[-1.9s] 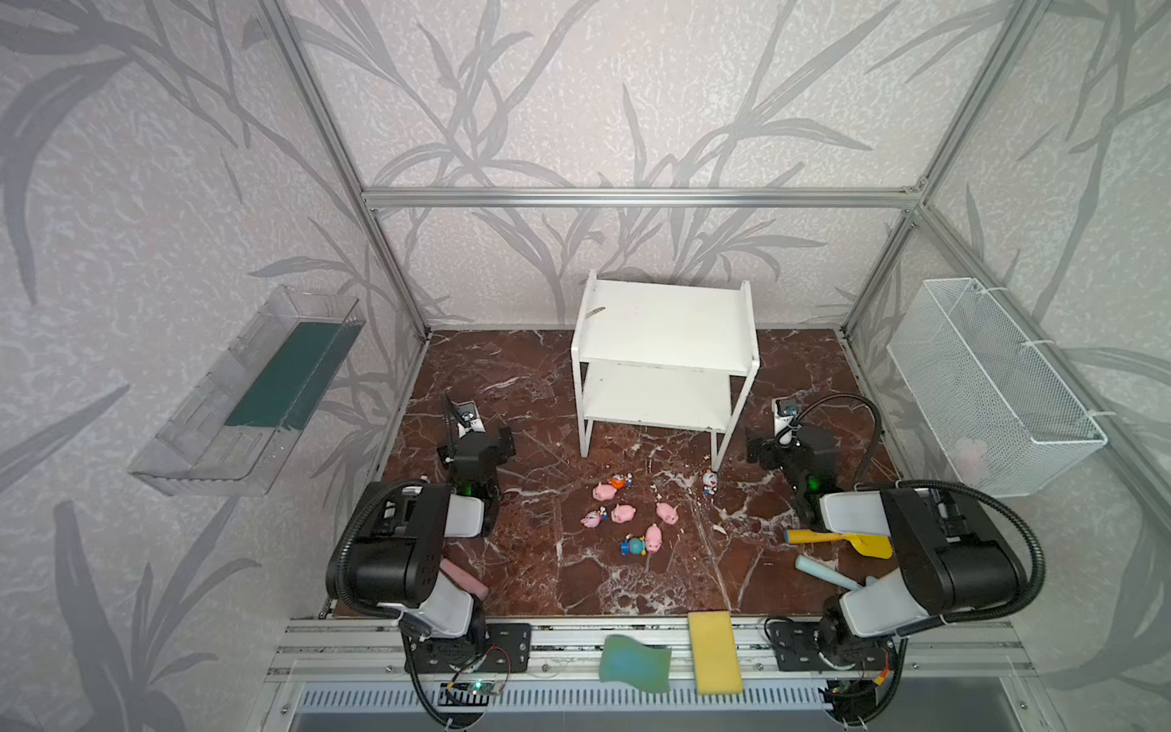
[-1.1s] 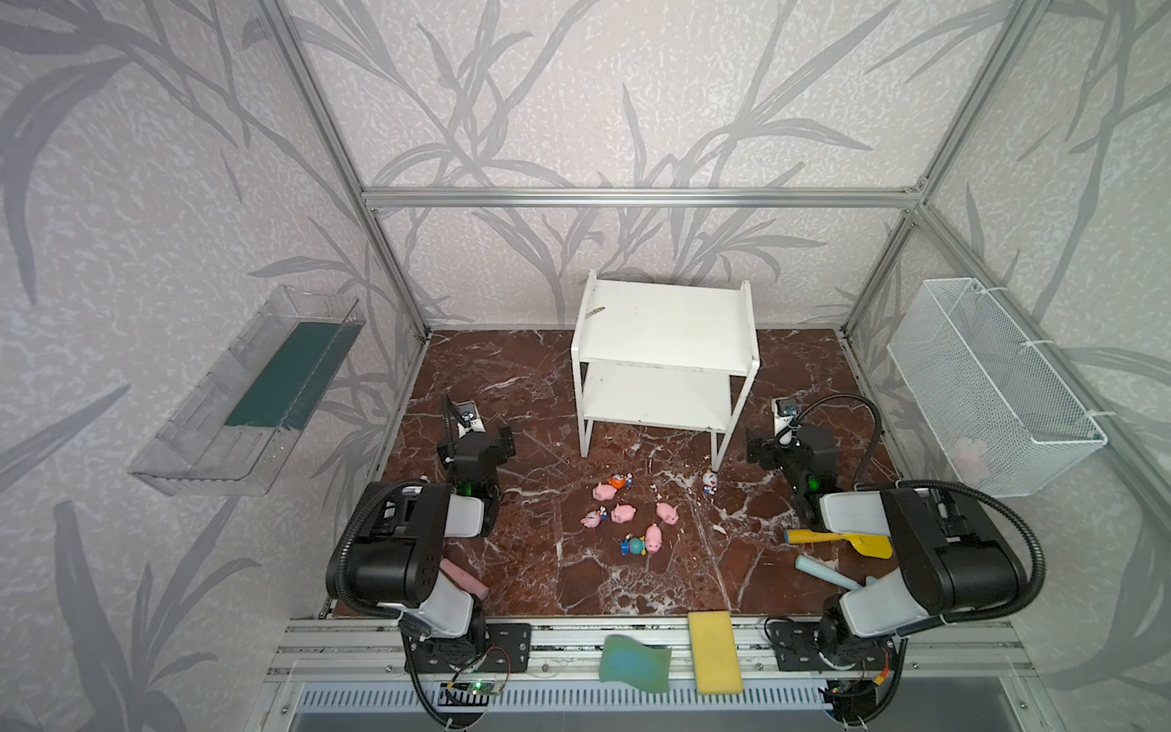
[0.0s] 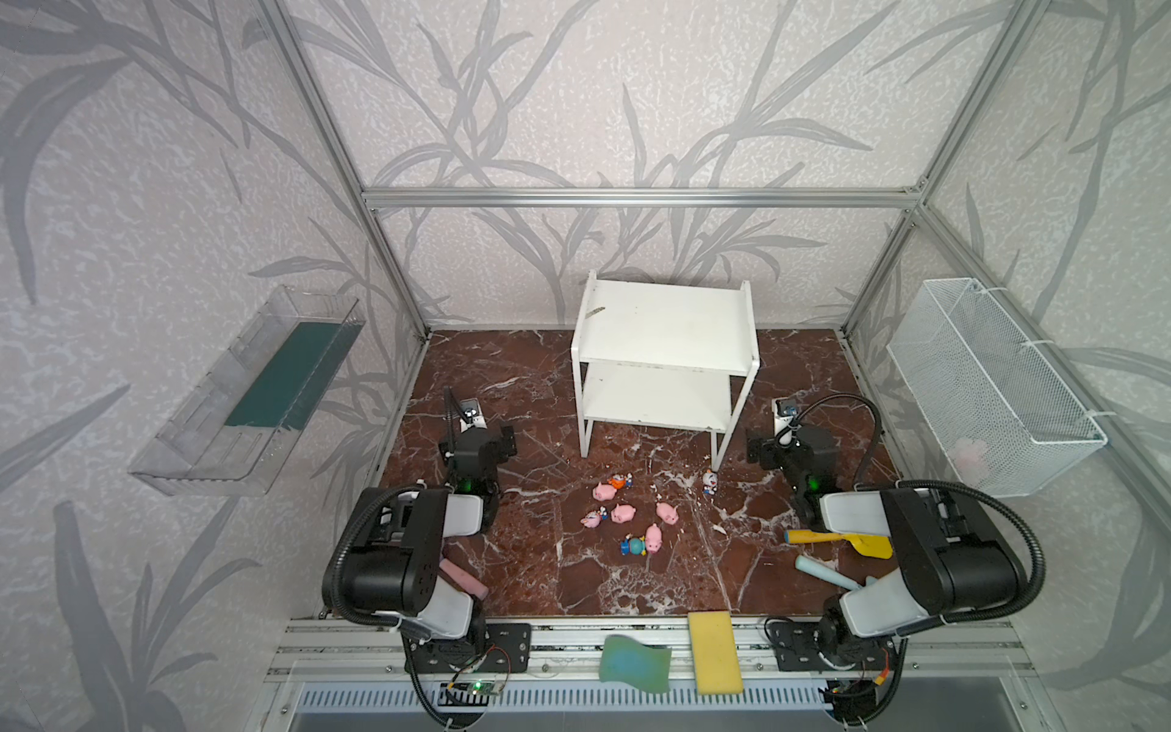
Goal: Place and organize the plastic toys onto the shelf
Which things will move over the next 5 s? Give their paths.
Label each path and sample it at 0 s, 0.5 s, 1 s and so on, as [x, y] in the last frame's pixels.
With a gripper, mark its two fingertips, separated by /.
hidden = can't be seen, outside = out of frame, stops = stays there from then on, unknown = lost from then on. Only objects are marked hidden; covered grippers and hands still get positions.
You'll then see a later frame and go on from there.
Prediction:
robot's left gripper: [456, 430]/[500, 422] [443, 420]/[488, 407] [444, 444]/[491, 425] [467, 474]/[515, 457] [516, 481]/[562, 473] [539, 493]/[584, 493] [541, 492]/[585, 493] [565, 485]/[607, 496] [580, 494]/[617, 514] [578, 488]/[615, 510] [575, 473]/[613, 498]
robot's right gripper: [749, 428]/[791, 422] [749, 429]/[791, 423] [760, 419]/[804, 416] [767, 445]/[813, 450] [705, 515]/[743, 501] [679, 530]/[705, 517] [662, 529]/[686, 514] [655, 521]/[676, 508] [657, 518]/[671, 509] [662, 513]/[672, 506] [674, 509]/[684, 501]

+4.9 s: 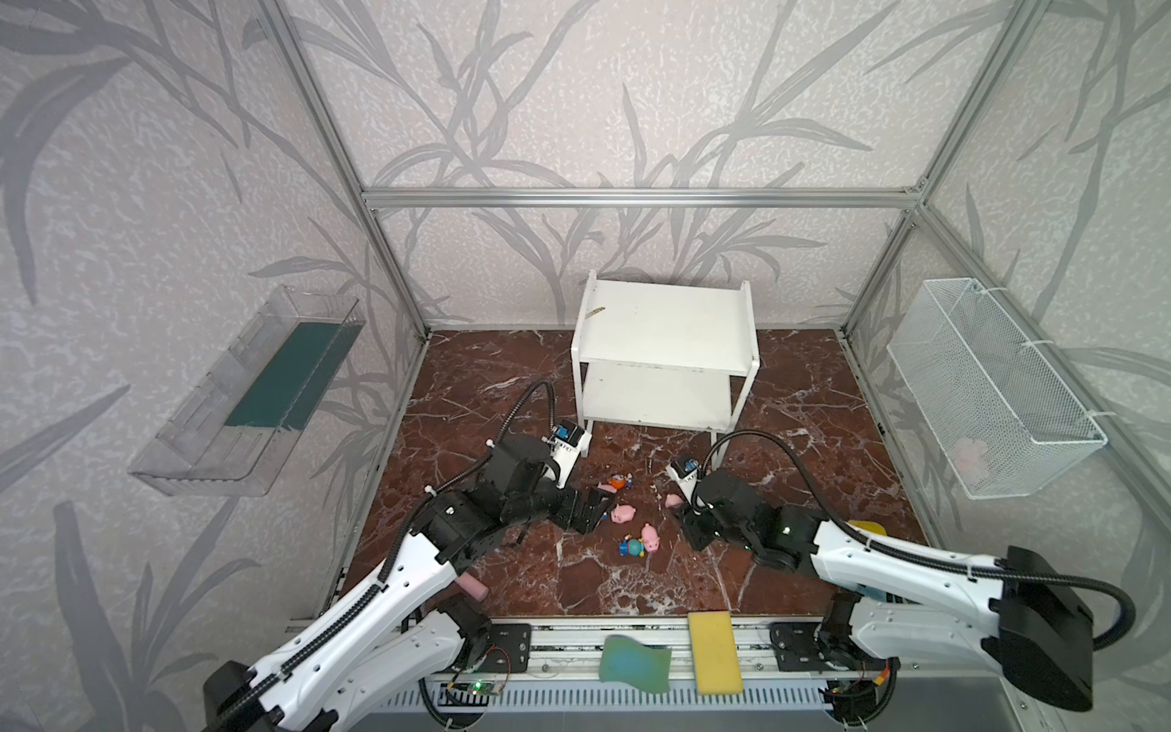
pink toy pig: [675, 501] [678, 473] [655, 415] [628, 357] [611, 329] [605, 330] [607, 332] [604, 332] stops
robot's left gripper: [576, 474]/[614, 499] [565, 456]/[606, 484] [556, 414]/[600, 448] [549, 392]/[597, 425] [536, 382]/[587, 416] [532, 391]/[582, 423] stops
robot's right gripper: [671, 509]/[680, 501] [678, 489]/[687, 480] [647, 419]/[658, 410] [619, 360]/[632, 352] [602, 336]/[618, 328] [595, 339]/[624, 325] [634, 318]/[668, 304] [624, 332]/[656, 318] [610, 336]/[641, 321] [619, 351]/[651, 333] [622, 487]/[644, 456]

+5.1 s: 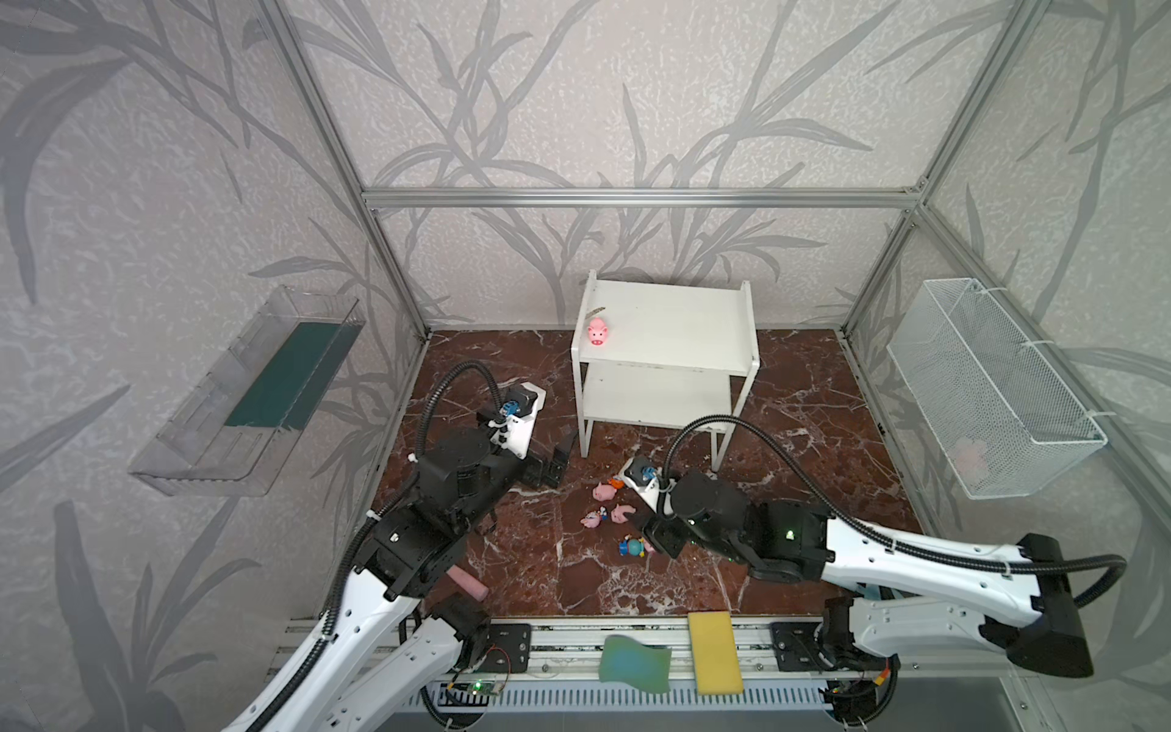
pink toy pig: [650, 538] [650, 538] hidden hidden hidden [651, 492] [662, 420] [660, 356] [637, 337] [628, 331] [628, 331]
robot's left gripper: [527, 403]/[576, 432] [533, 428]/[578, 456] [535, 431]/[580, 459] [534, 432]/[579, 461] [534, 433]/[579, 462] [534, 433]/[579, 462] [536, 410]/[582, 439] stops
robot's right gripper: [626, 510]/[646, 482] [650, 543]/[669, 525] [650, 552]/[668, 537] [647, 543]/[662, 532] [648, 535]/[658, 527] [649, 515]/[659, 505] [653, 438]/[664, 428] [654, 364]/[666, 358] [632, 347]/[643, 341] [618, 340]/[636, 332] [622, 334]/[649, 322]

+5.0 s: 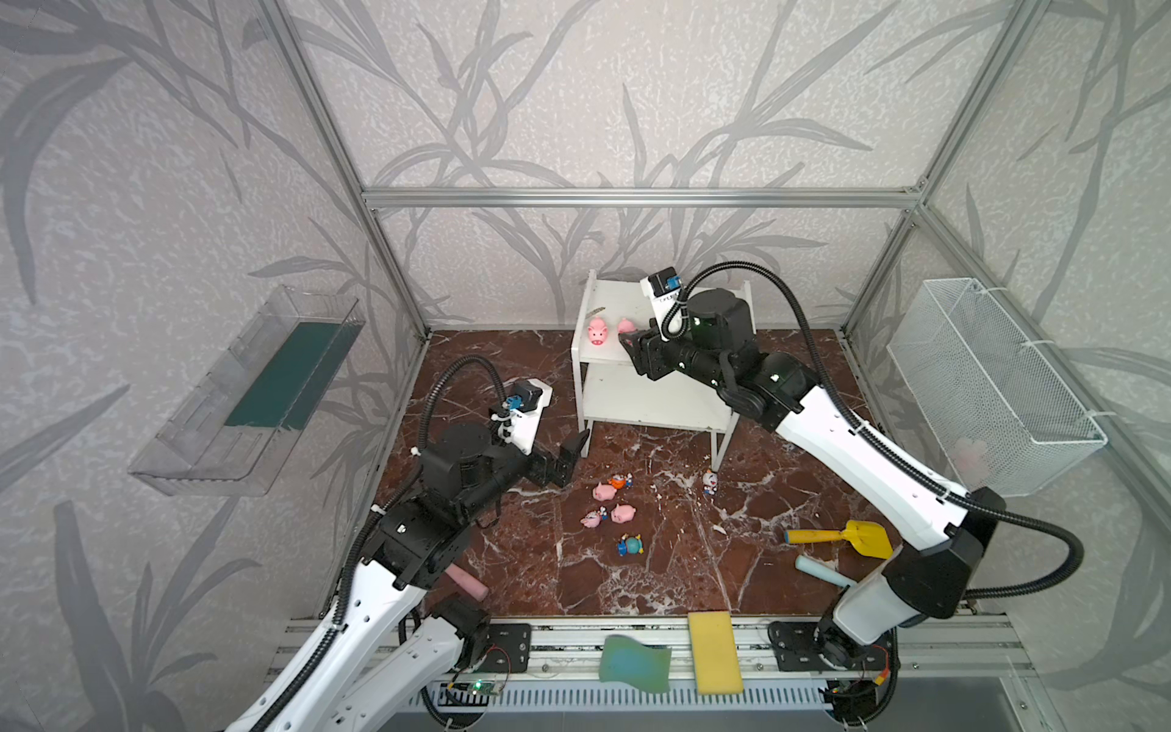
robot's left gripper: [541, 402]/[587, 432] [540, 401]/[586, 430] [540, 400]/[586, 429] [539, 400]/[585, 429] [537, 401]/[584, 429] [539, 404]/[585, 432] [534, 412]/[579, 440] [523, 435]/[569, 462] stops
robot's right gripper: [622, 334]/[649, 322] [653, 322]/[686, 310] [649, 335]/[683, 321] [637, 334]/[669, 319] [633, 335]/[665, 320] [651, 359]/[683, 337] [660, 486]/[681, 449] [635, 533]/[650, 515] [635, 530]/[650, 518] [632, 519]/[647, 508] [628, 495]/[643, 486]

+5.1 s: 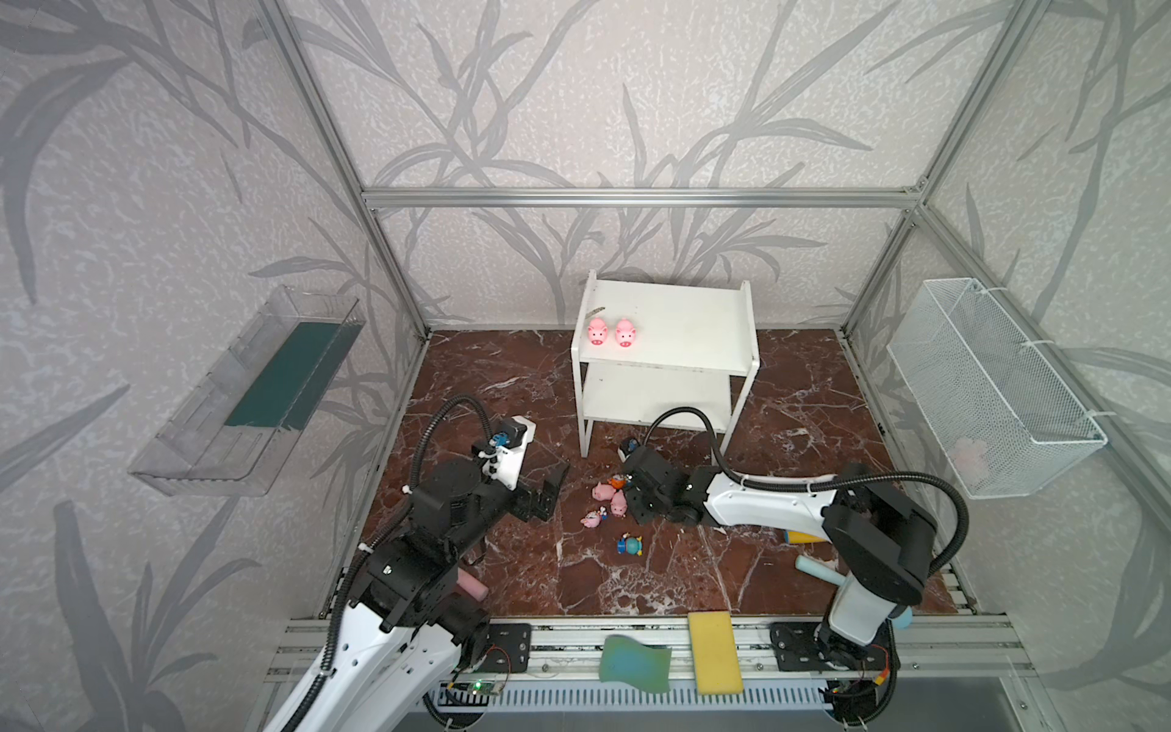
pink toy pig: [618, 503] [620, 503] hidden hidden hidden [628, 496] [651, 448] [658, 402] [665, 355] [666, 338] [664, 341]
robot's right gripper: [629, 497]/[644, 488] [619, 510]/[636, 501] [613, 515]/[635, 504] [615, 510]/[631, 502] [620, 507]/[630, 501] [625, 510]/[634, 502] [647, 462]/[658, 452] [676, 373]/[688, 365] [665, 353]/[678, 347] stops

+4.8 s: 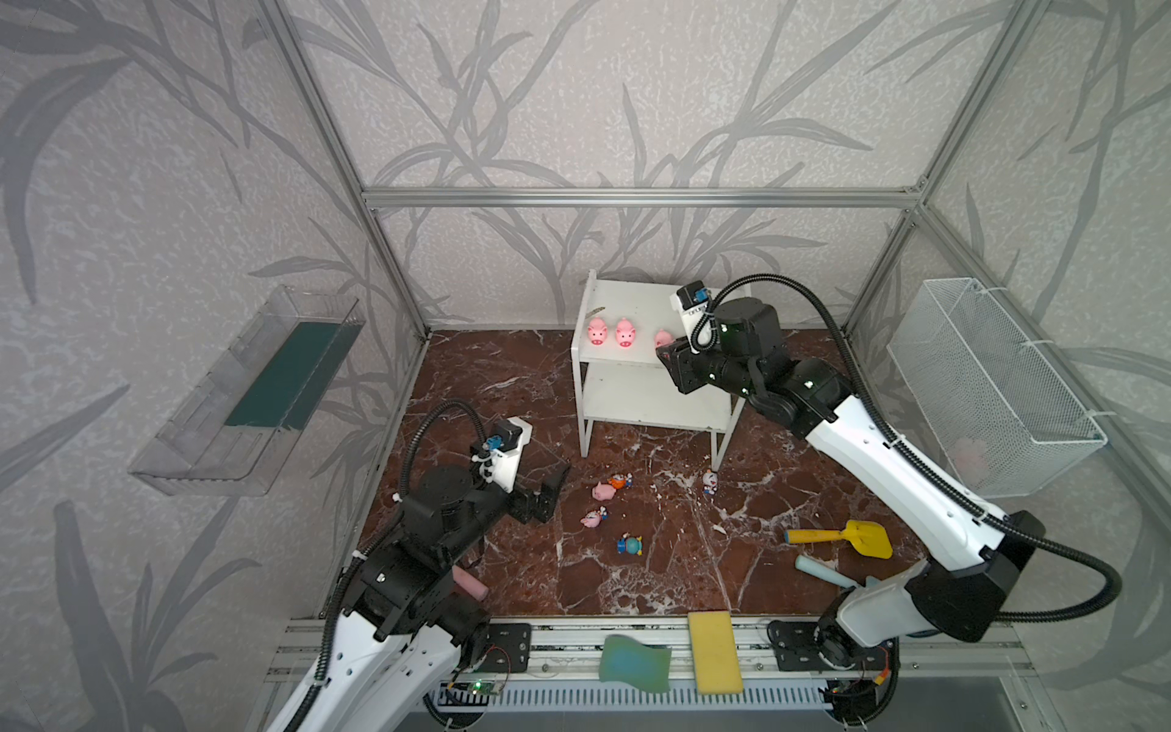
robot's left gripper: [525, 437]/[570, 466] [524, 437]/[570, 466] [524, 437]/[570, 466] [524, 438]/[570, 467] [521, 446]/[567, 473] [531, 452]/[575, 478] [553, 477]/[590, 502] [562, 474]/[597, 499] [572, 469]/[605, 498] [578, 464]/[615, 488] [577, 477]/[615, 498]
robot's right gripper: [658, 350]/[674, 343] [656, 350]/[672, 343] [674, 373]/[697, 359] [632, 505]/[646, 487] [608, 522]/[617, 517] [609, 515]/[616, 511] [638, 523]/[650, 515] [664, 521]/[683, 506] [678, 514]/[701, 497] stops

